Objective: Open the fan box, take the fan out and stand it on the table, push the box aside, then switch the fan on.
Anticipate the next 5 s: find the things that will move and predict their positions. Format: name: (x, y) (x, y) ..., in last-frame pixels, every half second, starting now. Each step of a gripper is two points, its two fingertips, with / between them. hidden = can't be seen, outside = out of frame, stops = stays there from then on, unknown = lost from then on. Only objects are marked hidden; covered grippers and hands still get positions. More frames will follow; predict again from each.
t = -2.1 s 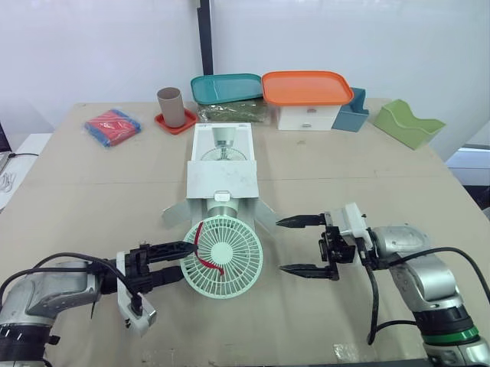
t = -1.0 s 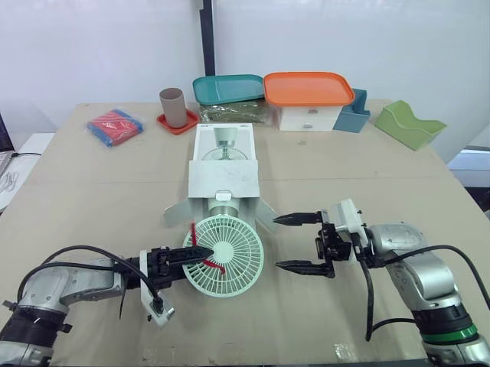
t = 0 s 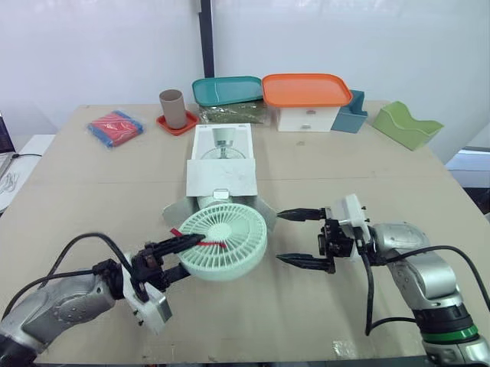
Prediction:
mint green desk fan: (222, 236) (210, 201) (189, 180) (149, 176) (100, 179) (92, 182) (94, 178) (95, 178) (95, 176) (99, 173) (99, 175)
white cardboard fan box: (222, 177) (221, 177) (222, 177) (220, 176) (212, 173) stops
left gripper: (206, 236)/(202, 265) (189, 196)/(206, 220) (160, 186)/(189, 195) (118, 186)/(151, 186) (68, 186)/(101, 182) (56, 187)/(90, 182) (57, 182)/(92, 177) (58, 181)/(99, 179) (57, 177)/(106, 178) (59, 167)/(108, 168) (61, 158)/(109, 160)
right gripper: (276, 215)/(276, 256) (275, 214)/(274, 254) (269, 210)/(269, 250) (260, 197)/(258, 234) (256, 197)/(253, 234) (252, 201)/(250, 239) stops

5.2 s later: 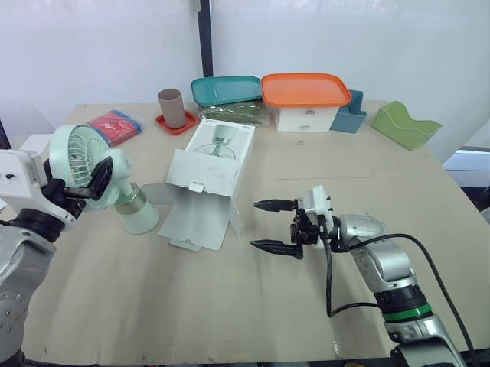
white cardboard fan box: (212, 173) (212, 173) (212, 173) (212, 173) (212, 173) (212, 173) (212, 173) (212, 171) (213, 169) (215, 174) (257, 171)
left gripper: (61, 155)/(110, 157) (54, 137)/(103, 140) (55, 122)/(104, 127) (71, 115)/(120, 122) (131, 143)/(171, 155) (171, 193)/(199, 215) (180, 220)/(203, 246) (179, 224)/(203, 249) (176, 223)/(203, 247) (177, 218)/(205, 242) (176, 219)/(203, 241)
right gripper: (253, 205)/(250, 242) (253, 205)/(251, 243) (254, 206)/(251, 243) (254, 206)/(251, 244) (253, 206)/(250, 243) (252, 197)/(238, 228) (248, 197)/(225, 219) (244, 197)/(229, 209) (242, 195)/(237, 199) (252, 189)/(250, 192) (298, 187)/(296, 191)

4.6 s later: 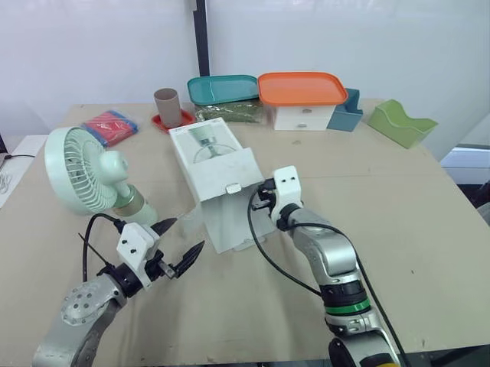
white cardboard fan box: (220, 174) (266, 171) (302, 181) (344, 190) (378, 196) (386, 196) (377, 192) (364, 184) (360, 181) stops
left gripper: (177, 218)/(204, 241) (175, 219)/(203, 242) (175, 217)/(203, 240) (179, 218)/(205, 241) (187, 221)/(211, 247) (211, 236)/(230, 269) (224, 243)/(238, 284) (228, 244)/(241, 285) (226, 236)/(241, 274) (213, 226)/(232, 258) (174, 225)/(202, 245)
right gripper: (256, 188)/(254, 191) (309, 187)/(306, 191) (357, 196)/(354, 200) (391, 213)/(388, 217) (418, 226)/(415, 230) (419, 227)/(416, 231) (416, 213)/(403, 229) (401, 215)/(376, 233) (342, 218)/(327, 248) (299, 219)/(295, 258) (280, 215)/(277, 255)

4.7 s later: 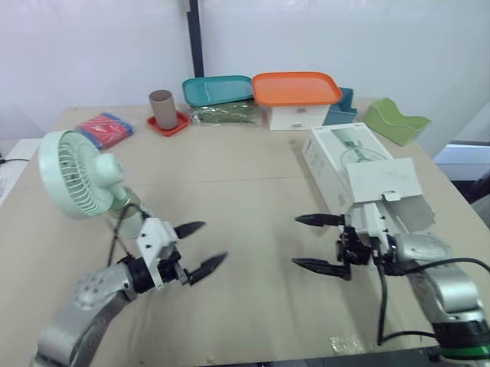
mint green desk fan: (96, 180) (96, 180) (96, 180) (96, 180) (96, 180) (96, 180) (96, 180) (96, 180) (100, 178) (158, 173) (175, 173)
left gripper: (206, 222)/(227, 252) (153, 227)/(185, 239) (101, 232)/(143, 226) (98, 228)/(139, 222) (83, 219)/(127, 211) (67, 202)/(119, 194) (64, 195)/(109, 187) (61, 189)/(99, 180) (64, 188)/(103, 179) (125, 177)/(160, 177) (142, 174)/(176, 176)
right gripper: (294, 219)/(291, 259) (271, 213)/(267, 252) (248, 206)/(243, 245) (243, 206)/(240, 246) (243, 206)/(239, 246) (243, 206)/(238, 246) (244, 195)/(238, 233) (246, 184)/(237, 219) (246, 187)/(237, 223) (242, 193)/(234, 229) (238, 189)/(228, 219)

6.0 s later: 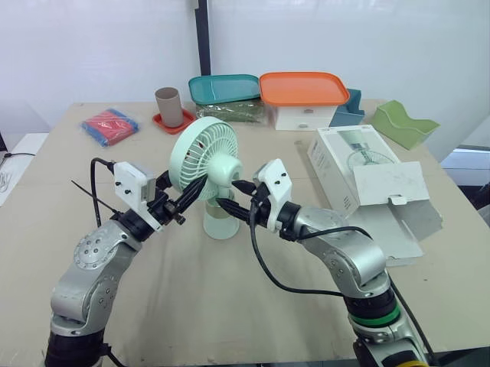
mint green desk fan: (208, 174) (208, 174) (208, 174) (208, 174) (208, 175) (219, 183) (227, 213) (226, 220) (223, 221) stops
left gripper: (176, 168)/(207, 174) (176, 169)/(207, 174) (176, 170)/(208, 174) (175, 169)/(209, 177) (172, 175)/(206, 195) (167, 206)/(188, 230) (173, 215)/(191, 243) (186, 226)/(197, 246) (200, 238)/(204, 247) (207, 245)/(209, 249) (210, 247)/(211, 251)
right gripper: (231, 182)/(216, 199) (228, 184)/(216, 196) (225, 185)/(217, 194) (224, 185)/(216, 195) (224, 187)/(216, 196) (232, 194)/(226, 204) (238, 218)/(235, 232) (236, 224)/(234, 239) (232, 226)/(230, 240) stops

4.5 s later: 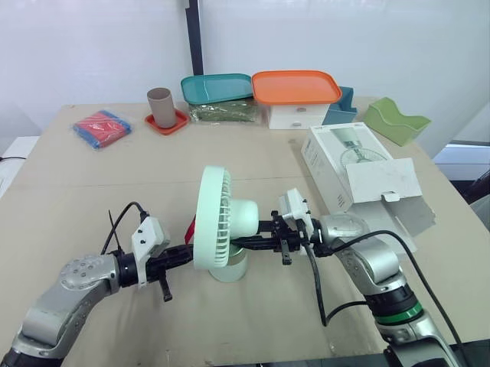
mint green desk fan: (222, 222) (222, 222) (223, 223) (224, 224) (224, 224) (224, 224) (224, 224) (225, 217) (226, 204) (222, 191) (220, 183)
left gripper: (207, 245)/(209, 249) (210, 247)/(211, 251) (215, 246)/(216, 251) (215, 246)/(217, 251) (216, 246)/(217, 251) (216, 247)/(217, 251) (207, 241)/(208, 246) (193, 234)/(201, 249) (181, 228)/(199, 261) (179, 226)/(199, 258) (178, 225)/(198, 256)
right gripper: (232, 228)/(230, 242) (232, 228)/(230, 242) (233, 229)/(231, 243) (234, 229)/(231, 243) (234, 229)/(231, 243) (234, 229)/(232, 243) (234, 229)/(232, 243) (235, 222)/(233, 236) (236, 211)/(234, 225) (232, 198)/(230, 209) (230, 190)/(227, 200)

